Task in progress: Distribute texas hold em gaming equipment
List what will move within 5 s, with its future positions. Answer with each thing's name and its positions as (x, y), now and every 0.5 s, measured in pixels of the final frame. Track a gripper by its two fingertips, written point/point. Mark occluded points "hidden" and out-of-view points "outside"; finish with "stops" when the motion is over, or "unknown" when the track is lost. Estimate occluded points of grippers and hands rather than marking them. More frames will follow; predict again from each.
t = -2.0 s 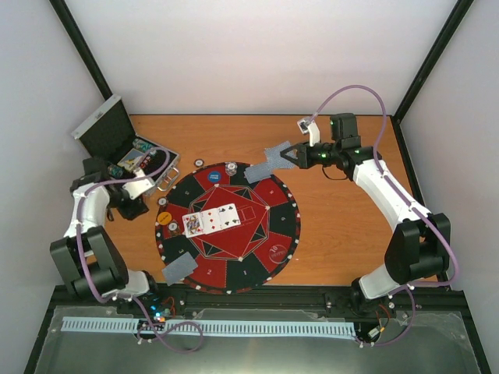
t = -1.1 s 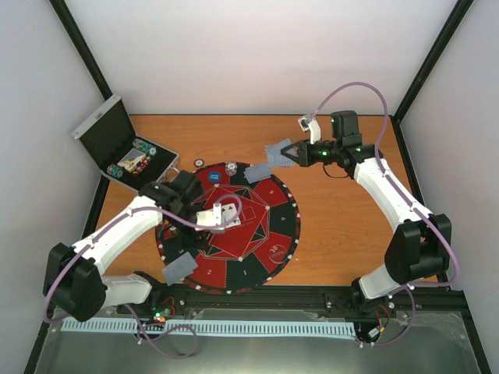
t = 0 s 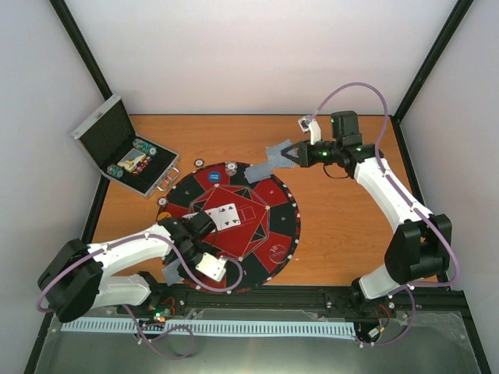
deck of blue-backed cards: (281, 155) (280, 153) (272, 157) (255, 169) (238, 181) (232, 186) (227, 187) (227, 188) (226, 188) (223, 190) (214, 193)
blue-backed playing card: hidden hidden hidden hidden hidden hidden (230, 184) (231, 185) (232, 183) (234, 178) (245, 163)
robot's left gripper: (220, 267)/(209, 285) (236, 229)/(230, 260) (232, 175)/(247, 202) (228, 172)/(243, 200) (232, 178)/(241, 197) (229, 184)/(238, 201) (225, 187)/(233, 202) (225, 188)/(233, 203) (225, 189)/(233, 203) (222, 191)/(231, 205) (212, 193)/(221, 205)
robot's right gripper: (283, 153)/(284, 152) (283, 150)/(284, 150) (260, 158)/(261, 158) (232, 180)/(233, 179) (230, 184)/(231, 183) (227, 187)/(230, 185) (231, 183)/(237, 181) (230, 183)/(234, 181) (231, 179)/(231, 179) (234, 174)/(234, 174) (252, 151)/(252, 151)

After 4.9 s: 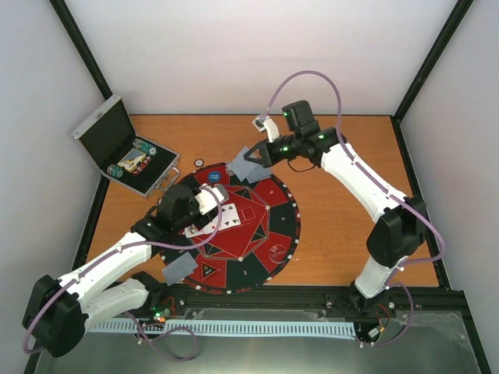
deck of blue-backed cards: (218, 194) (201, 191) (192, 189) (187, 188) (187, 188) (187, 188) (187, 188) (187, 188) (188, 188) (193, 191) (198, 193)
blue-backed playing card: (242, 164) (254, 165) (248, 190) (246, 212) stops
robot's left gripper: (217, 193)/(226, 206) (202, 191)/(213, 202) (192, 190)/(204, 200) (186, 187)/(199, 197) (186, 188)/(199, 197) (186, 188)/(199, 197) (187, 188)/(199, 197) (187, 188)/(200, 197) (187, 188)/(200, 197) (193, 189)/(204, 201) (197, 190)/(206, 203)
robot's right gripper: (245, 158)/(245, 158) (256, 162)/(256, 162) (247, 187)/(247, 186) (244, 212)/(244, 211) (244, 214)/(244, 214) (241, 211)/(241, 211) (241, 207)/(241, 207) (242, 211)/(241, 205) (239, 208)/(237, 196) (233, 172)/(243, 149) (198, 188)/(210, 176)

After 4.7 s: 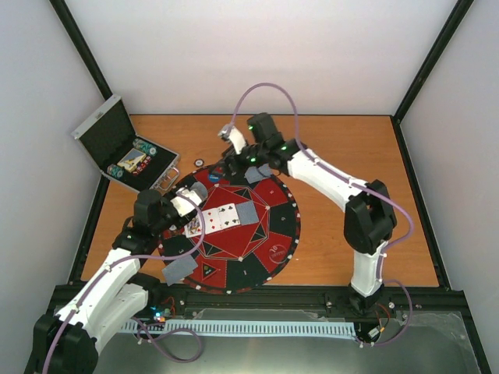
robot's right gripper: (209, 173)/(222, 157) (196, 190)/(208, 180) (201, 190)/(207, 184) (203, 187)/(206, 185) (204, 186)/(205, 186) (204, 184)/(205, 184) stops

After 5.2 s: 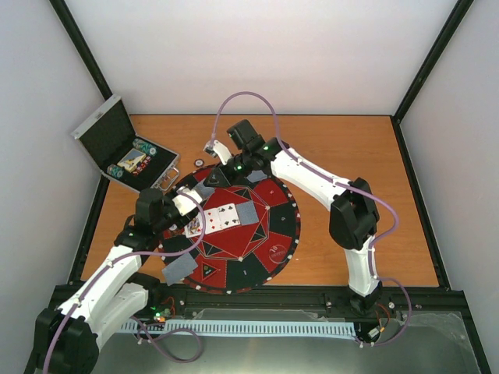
blue-backed playing card: (203, 190) (203, 190) (203, 189) (204, 189) (208, 181) (218, 169) (259, 189) (278, 209) (272, 212) (270, 213) (267, 212)
robot's right gripper: (204, 185)/(208, 181) (205, 188)/(209, 185) (206, 186)/(208, 184) (207, 183)/(207, 182) (213, 171)/(213, 171) (222, 160)/(222, 159) (271, 178)/(271, 178) (276, 205)/(276, 205) (269, 206)/(269, 205) (261, 206)/(261, 206) (259, 203)/(259, 202)

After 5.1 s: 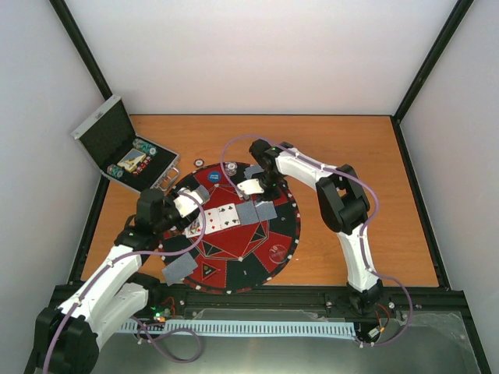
deck of blue-backed cards: (198, 196) (198, 196) (198, 196) (198, 196) (199, 196) (200, 196) (210, 189) (220, 181) (238, 170) (281, 177) (319, 188)
robot's left gripper: (198, 193)/(207, 206) (198, 193)/(207, 206) (198, 193)/(207, 206) (198, 193)/(207, 206) (199, 193)/(208, 207) (200, 191)/(209, 205) (201, 191)/(209, 205) (201, 189)/(209, 203) (194, 181)/(213, 205) (170, 180)/(196, 190) (163, 181)/(189, 187)
robot's right gripper: (258, 202)/(258, 201) (258, 203)/(258, 202) (258, 203)/(257, 202) (260, 202)/(256, 193) (246, 155)/(259, 125) (214, 178)/(227, 177) (197, 187)/(207, 186) (202, 194)/(203, 194) (244, 167)/(245, 167) (322, 184)/(323, 185) (327, 187)/(331, 192)

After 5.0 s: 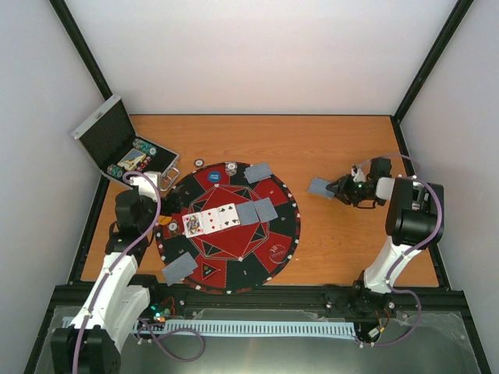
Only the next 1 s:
robot's left gripper: (163, 181)/(189, 187) (158, 180)/(185, 185) (137, 187)/(164, 182)
robot's right gripper: (327, 188)/(331, 193) (330, 180)/(345, 196) (364, 155)/(392, 163)

